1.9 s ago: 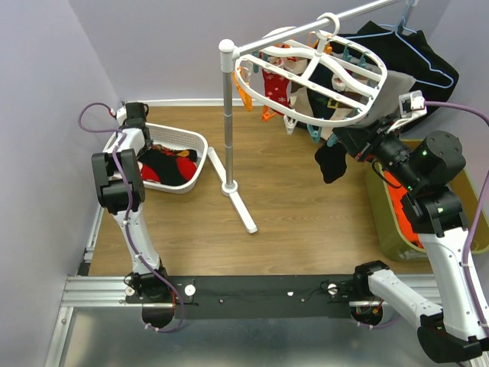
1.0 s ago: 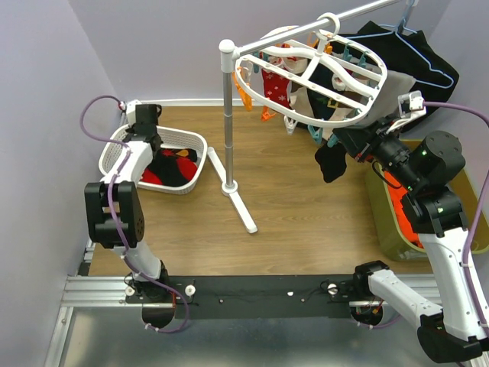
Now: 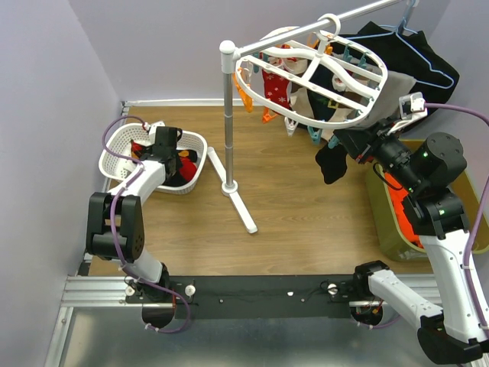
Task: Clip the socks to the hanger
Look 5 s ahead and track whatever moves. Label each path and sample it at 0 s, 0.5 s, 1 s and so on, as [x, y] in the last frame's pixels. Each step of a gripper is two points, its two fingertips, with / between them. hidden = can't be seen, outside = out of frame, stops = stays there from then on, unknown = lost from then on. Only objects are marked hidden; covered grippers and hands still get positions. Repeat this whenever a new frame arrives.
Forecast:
black sock with white stripes: [167, 168] [168, 166] [175, 141] [175, 158] [174, 164] [174, 166] [173, 172] [171, 175] [171, 175] [167, 171] [179, 143]
robot's left gripper: [164, 167]/[174, 163] [168, 160]/[168, 160] [158, 105]/[158, 105] [170, 135]/[170, 135] [172, 140]/[185, 140] [174, 147]/[185, 147] [173, 175]/[182, 174] [172, 149]/[182, 148] [178, 166]/[181, 166] [170, 151]/[170, 151] [169, 116]/[169, 116]

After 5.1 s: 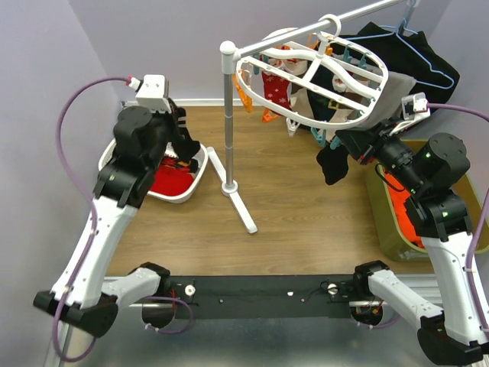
black sock with white stripes: [183, 136] [234, 174] [302, 196] [312, 181] [315, 175] [320, 173] [323, 175] [326, 178] [328, 170] [329, 163] [327, 164]
robot's left gripper: [177, 111]/[177, 111] [240, 152]/[240, 152] [301, 177]/[301, 177] [318, 165]/[318, 165] [324, 157]/[324, 157] [326, 156]/[326, 156] [331, 156]/[331, 156] [335, 154]/[335, 154] [335, 154]/[337, 157] [300, 146]/[319, 166] [272, 135]/[291, 153]
robot's right gripper: [340, 128]/[343, 127] [339, 128]/[342, 127] [339, 128]/[342, 127] [340, 129]/[343, 128] [340, 129]/[343, 128] [338, 130]/[341, 129] [338, 129]/[340, 128] [337, 130]/[340, 130] [332, 133]/[349, 130] [341, 139]/[361, 134] [332, 148]/[350, 137]

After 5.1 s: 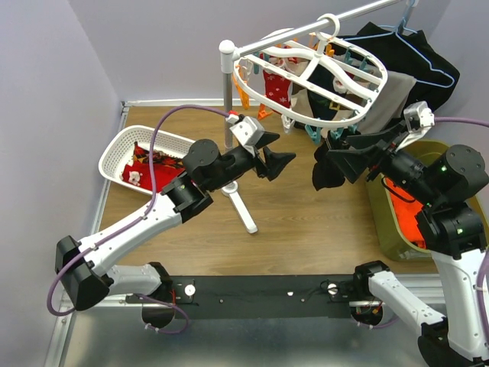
black sock with white stripes: [327, 164] [323, 165] [324, 166] [331, 165] [340, 162] stops
robot's left gripper: [280, 136]/[296, 154] [302, 132]/[316, 150] [311, 126]/[324, 142] [322, 134]/[333, 147] [330, 139]/[342, 152] [330, 143]/[343, 157] [319, 135]/[337, 155] [321, 127]/[335, 146] [333, 126]/[343, 142] [336, 133]/[340, 138] [337, 133]/[342, 138]
robot's right gripper: [329, 148]/[346, 136] [324, 148]/[338, 137] [317, 144]/[328, 135] [326, 132]/[340, 126] [338, 123]/[349, 121] [343, 121]/[349, 120] [344, 120]/[350, 120] [344, 120]/[350, 120] [344, 120]/[350, 120] [345, 124]/[352, 123] [339, 129]/[354, 124]

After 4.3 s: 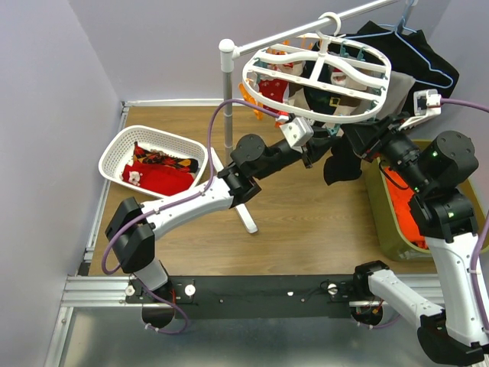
red sock with white trim: [157, 177] [157, 177] [157, 177] [157, 177] [157, 177] [157, 177] [157, 177] [157, 177] [164, 175] [171, 171] [176, 169]
white perforated basket: [154, 164] [154, 164] [154, 164] [154, 164] [154, 164] [154, 164] [154, 164] [154, 164] [157, 163] [161, 162] [164, 161]
robot's left gripper: [336, 130]/[340, 137] [337, 133]/[341, 138] [338, 136]/[343, 140] [340, 136]/[344, 140] [334, 140]/[348, 152] [278, 136]/[300, 147] [168, 151]/[189, 144] [127, 166]/[138, 156] [167, 152]/[178, 147] [156, 142]/[172, 135] [160, 154]/[169, 151]
robot's right gripper: [344, 121]/[351, 120] [344, 126]/[357, 123] [332, 129]/[349, 124] [333, 125]/[346, 121] [337, 124]/[340, 123] [336, 125]/[339, 124] [337, 127]/[341, 126] stops

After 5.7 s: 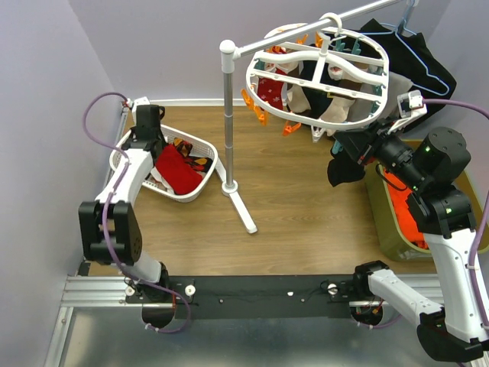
red sock with white trim: [175, 166] [170, 151] [224, 167] [281, 185] [307, 182] [316, 175] [317, 173] [320, 171] [323, 171] [330, 161] [326, 167]
robot's left gripper: [154, 143]/[154, 143] [156, 124]/[156, 124] [219, 146]/[219, 146] [290, 174]/[290, 174] [313, 169]/[313, 169] [320, 162]/[320, 162] [321, 161]/[321, 161] [323, 158]/[323, 158] [328, 155]/[328, 156] [316, 144]/[330, 164] [297, 127]/[312, 149]
robot's right gripper: [337, 131]/[341, 129] [337, 131]/[341, 129] [336, 129]/[340, 128] [335, 128]/[338, 127] [333, 128]/[336, 127] [332, 130]/[335, 129] [332, 130]/[335, 129] [332, 130]/[335, 129] [327, 132]/[341, 128] [331, 133]/[350, 128] [334, 134]/[354, 130]

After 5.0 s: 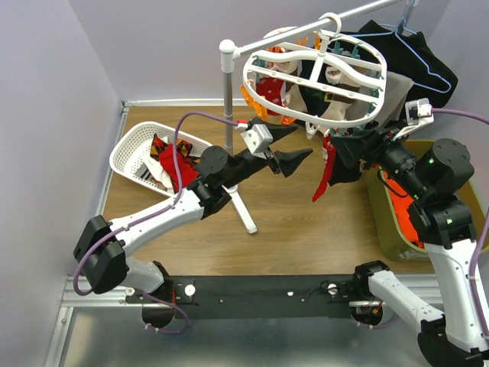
red sock with white trim: [326, 167] [326, 158] [324, 165] [325, 162] [327, 166] [332, 167] [332, 165] [337, 161] [336, 161] [337, 161] [333, 159]
robot's left gripper: [297, 127]/[313, 149] [309, 122]/[320, 142] [311, 129]/[316, 136] [316, 135]/[322, 141] [322, 138]/[330, 143] [318, 141]/[326, 145] [320, 143]/[330, 150] [308, 142]/[324, 156] [313, 135]/[325, 152] [313, 125]/[326, 146] [320, 125]/[329, 149]
robot's right gripper: [334, 134]/[354, 130] [336, 140]/[356, 133] [331, 147]/[348, 135] [323, 143]/[336, 133] [326, 136]/[336, 131] [328, 133]/[335, 131] [330, 129]/[334, 128] [333, 126]/[335, 126] [335, 126]/[337, 125] [338, 127]/[340, 127] [339, 128]/[341, 128]

